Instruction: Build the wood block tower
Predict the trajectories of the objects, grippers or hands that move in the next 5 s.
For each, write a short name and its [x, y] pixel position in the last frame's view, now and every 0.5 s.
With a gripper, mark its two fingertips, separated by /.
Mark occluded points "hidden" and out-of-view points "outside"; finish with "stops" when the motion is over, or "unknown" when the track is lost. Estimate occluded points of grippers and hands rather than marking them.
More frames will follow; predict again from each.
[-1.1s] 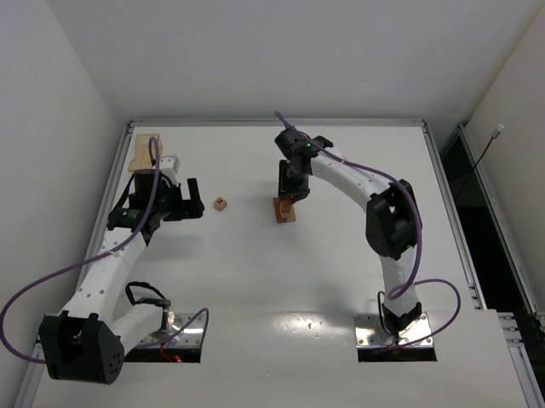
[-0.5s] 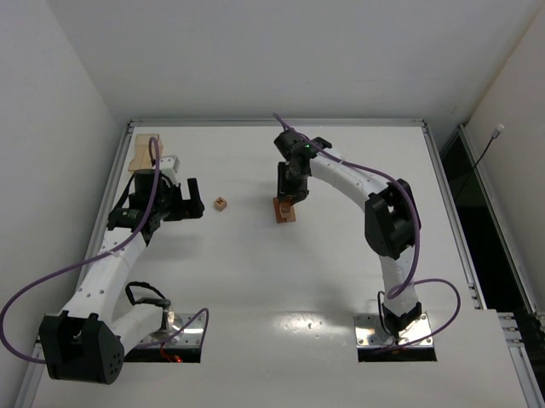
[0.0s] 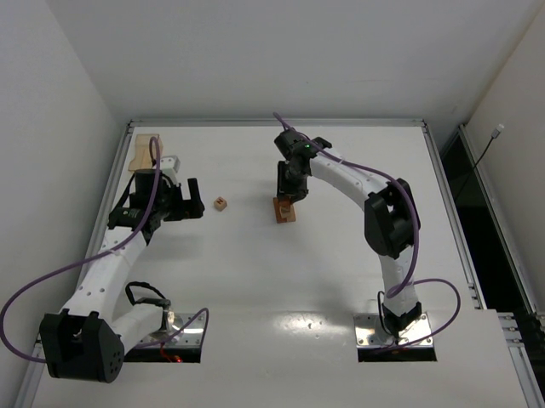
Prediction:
small light wooden letter cube: [220, 204] [220, 204] [220, 204] [220, 204] hidden [220, 204] [222, 199] [236, 184] [266, 171] [283, 181] [285, 186]
robot's left gripper: [176, 209]/[204, 208] [176, 209]/[204, 207] [185, 204]/[211, 206] [205, 210]/[225, 216] [210, 201]/[227, 209] [223, 199]/[229, 203] [222, 202]/[227, 204] [242, 162]/[247, 166] [276, 165]/[279, 169] [289, 177]/[292, 182] [290, 183]/[294, 187]
robot's right gripper: [281, 201]/[287, 202] [269, 201]/[296, 201] [285, 186]/[312, 175] [330, 183]/[360, 167] [333, 182]/[361, 167] [334, 181]/[363, 167] [335, 181]/[364, 167] [334, 180]/[363, 167] [349, 173]/[379, 167] stops

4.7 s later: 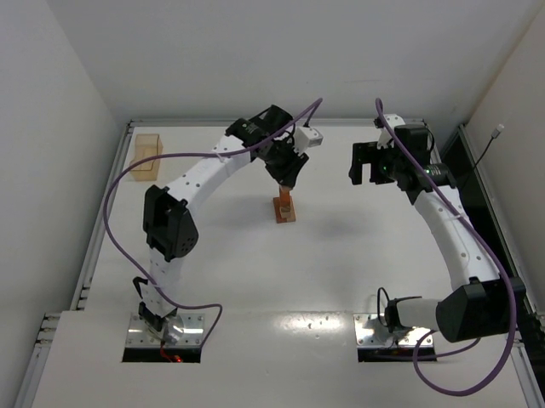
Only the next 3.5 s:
robot's left gripper: [291, 181]/[294, 186] [289, 184]/[293, 188] [290, 186]/[293, 190] [290, 187]/[293, 191] [289, 187]/[292, 191] [284, 186]/[296, 199] [280, 168]/[299, 186] [226, 164]/[252, 177]

